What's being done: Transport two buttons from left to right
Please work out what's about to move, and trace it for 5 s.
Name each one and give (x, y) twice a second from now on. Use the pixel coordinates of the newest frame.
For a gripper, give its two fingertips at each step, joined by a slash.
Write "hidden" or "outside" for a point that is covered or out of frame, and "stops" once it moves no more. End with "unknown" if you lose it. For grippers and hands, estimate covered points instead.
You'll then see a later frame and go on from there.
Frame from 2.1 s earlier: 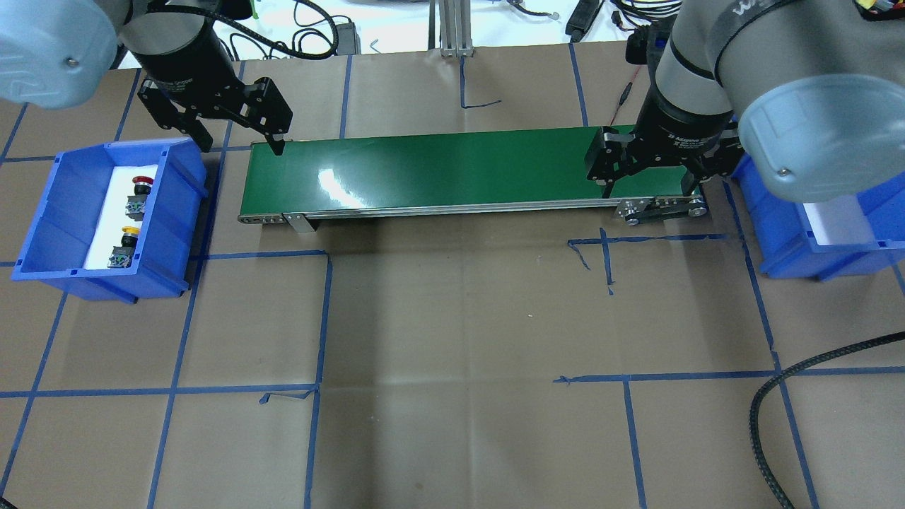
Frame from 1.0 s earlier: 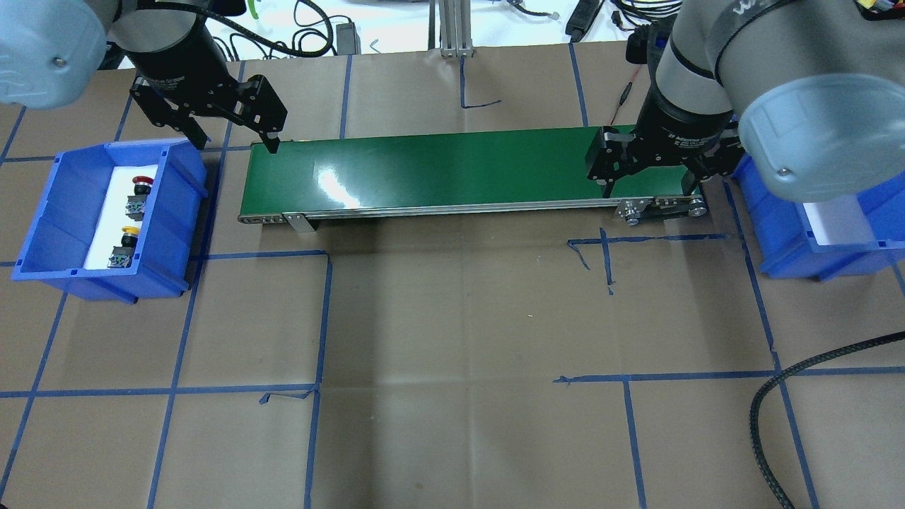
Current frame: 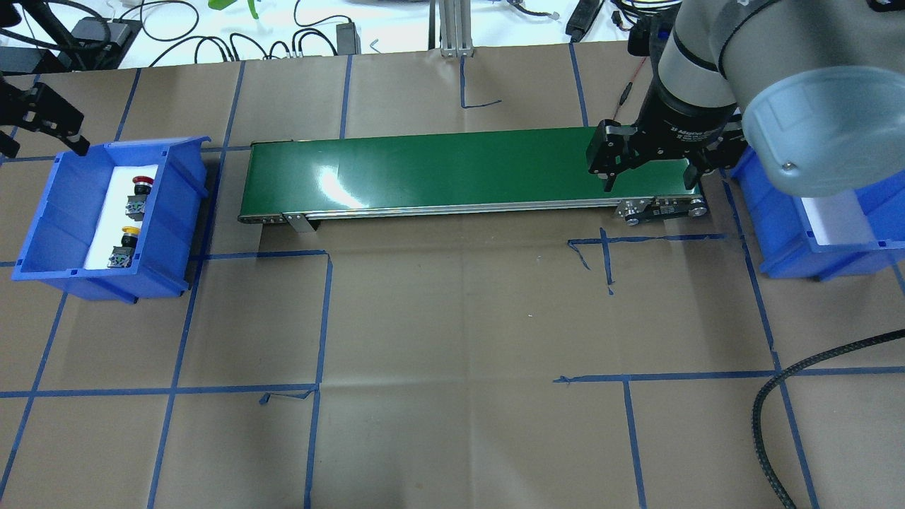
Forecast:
yellow-capped push button: (124, 247) (124, 247) (124, 247) (124, 247) (124, 247) (124, 247) (124, 247) (124, 247) (119, 246) (93, 232) (66, 189)
robot's left gripper: (21, 153)/(85, 150) outside/(38, 194) (7, 210)/(64, 210) (42, 224)/(95, 224) (66, 227)/(115, 227) (89, 235)/(136, 236) (105, 249)/(150, 250) (115, 252)/(148, 252) (119, 251)/(139, 251) (87, 233)/(109, 232) (35, 197)/(60, 195)

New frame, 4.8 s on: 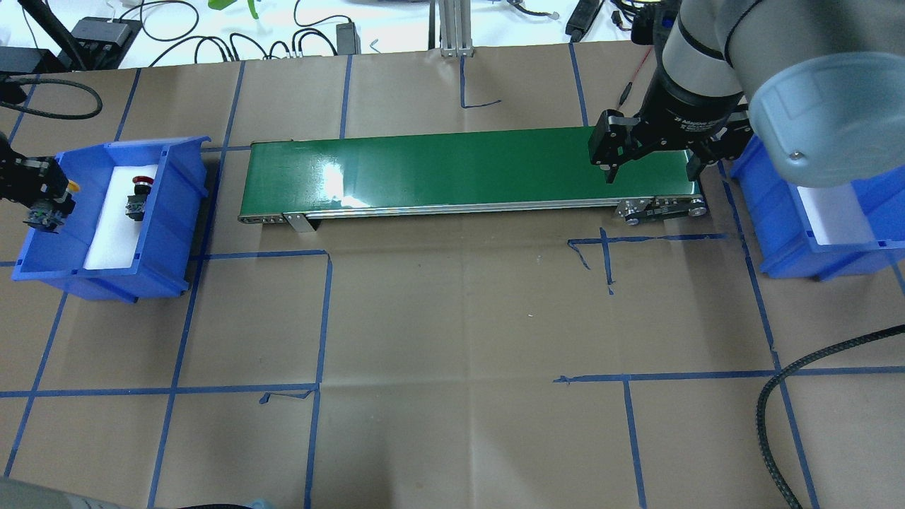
yellow-capped push button: (54, 206) (81, 166) (183, 123) (261, 135) (291, 155) (297, 165) (309, 170) (322, 171) (336, 170) (350, 169) (362, 168)
robot's left gripper: (49, 212)/(73, 210) (61, 174)/(86, 171) (173, 127)/(198, 124) (258, 138)/(280, 135) (288, 161)/(309, 159) (293, 173)/(314, 171) (288, 173)/(319, 169) (259, 147)/(310, 141) (207, 129)/(265, 121) (136, 132)/(195, 125) (61, 153)/(117, 149)
robot's right gripper: (610, 176)/(685, 175) (610, 178)/(685, 177) (609, 180)/(683, 179) (609, 180)/(683, 179) (610, 180)/(684, 179) (609, 182)/(683, 181) (609, 183)/(682, 183) (608, 184)/(682, 183) (607, 184)/(680, 183) (606, 191)/(679, 190) (606, 194)/(679, 193)

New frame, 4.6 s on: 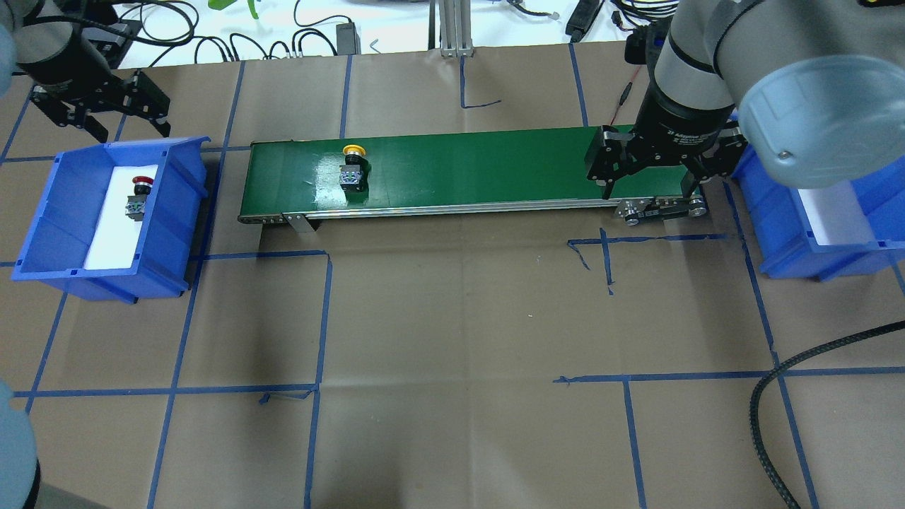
yellow-capped push button: (353, 168) (366, 168) (379, 167) (392, 167) (404, 166) (418, 165) (431, 164) (444, 164) (456, 163) (470, 163) (484, 162)
red-capped push button: (139, 198) (139, 198) (139, 198) (139, 198) (139, 198) (139, 198) (137, 197) (119, 186) (87, 174) (141, 157) (235, 151)
robot's left gripper: (111, 137)/(168, 131) (56, 156)/(111, 154) (69, 167)/(120, 166) (86, 175)/(135, 174) (106, 187)/(152, 186) (118, 194)/(160, 193) (130, 194)/(155, 193) (118, 183)/(135, 183) (78, 167)/(98, 166) (128, 151)/(149, 149) (243, 143)/(263, 141)
robot's right gripper: (606, 192)/(679, 192) (604, 193)/(676, 192) (589, 176)/(656, 176) (565, 166)/(626, 169) (560, 158)/(619, 161) (557, 157)/(614, 160) (555, 158)/(611, 160) stops

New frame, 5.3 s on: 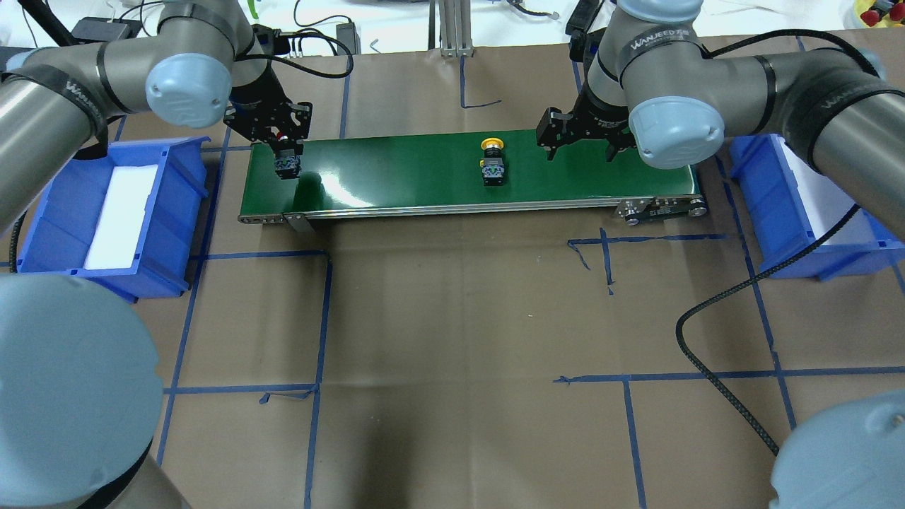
yellow-capped push button: (493, 161) (507, 161) (521, 161) (535, 160) (550, 160) (563, 159) (578, 158) (593, 158) (615, 156) (684, 127) (867, 121)
red-capped push button: (287, 156) (300, 164) (313, 165) (326, 165) (339, 165) (353, 164) (368, 164) (381, 163) (394, 163) (407, 161) (422, 161)
robot's left gripper: (281, 151)/(299, 150) (294, 159)/(311, 159) (279, 151)/(315, 149) (234, 130)/(291, 127) (208, 148)/(273, 146) (200, 168)/(268, 166) stops
robot's right gripper: (551, 155)/(605, 157) (552, 150)/(604, 152) (551, 150)/(602, 152) (550, 151)/(602, 153) (550, 154)/(601, 156) (549, 155)/(599, 157) (550, 160)/(599, 162) (572, 161)/(618, 164) (598, 171)/(620, 174) (664, 139)/(690, 141) (854, 137)/(884, 136)

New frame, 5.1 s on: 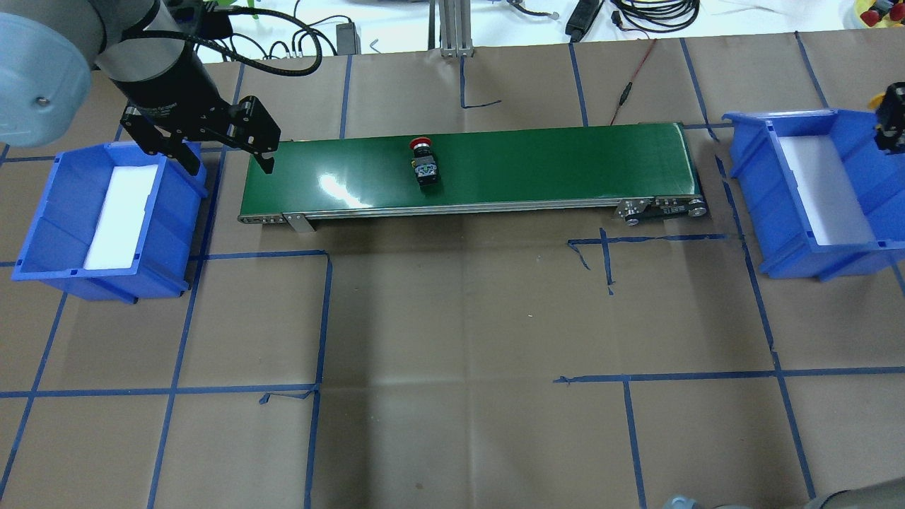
yellow-capped push button: (891, 120) (866, 157) (842, 193) (829, 206) (821, 216) stops
red-capped push button: (424, 161) (437, 160) (450, 160) (464, 158) (477, 158) (491, 158) (504, 157) (517, 156) (530, 156) (543, 155) (557, 154)
robot's right gripper: (872, 143)/(902, 142) (876, 185)/(903, 184) (831, 212)/(854, 212) (817, 224)/(839, 224) (809, 232)/(831, 233) (801, 221)/(844, 222) (819, 157)/(873, 157) (778, 102)/(837, 101) (667, 96)/(723, 96) (606, 105)/(661, 105) (581, 129)/(633, 129)

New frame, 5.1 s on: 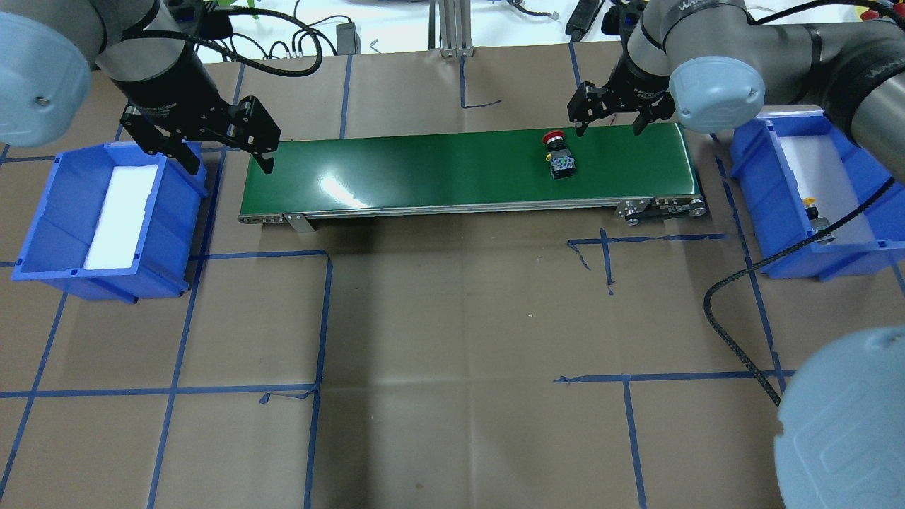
red-capped push button: (559, 154) (572, 154) (585, 153) (598, 153) (613, 152) (635, 149) (663, 144) (732, 104) (813, 104) (834, 129) (823, 150)
robot's right gripper: (580, 131)/(632, 131) (573, 143)/(623, 143) (569, 153)/(618, 152) (570, 160)/(618, 160) (586, 160)/(631, 161) (613, 171)/(635, 171) (641, 165)/(664, 165) (713, 119)/(738, 119) (801, 117)/(826, 115) (821, 144)/(845, 142) (811, 168)/(834, 166)

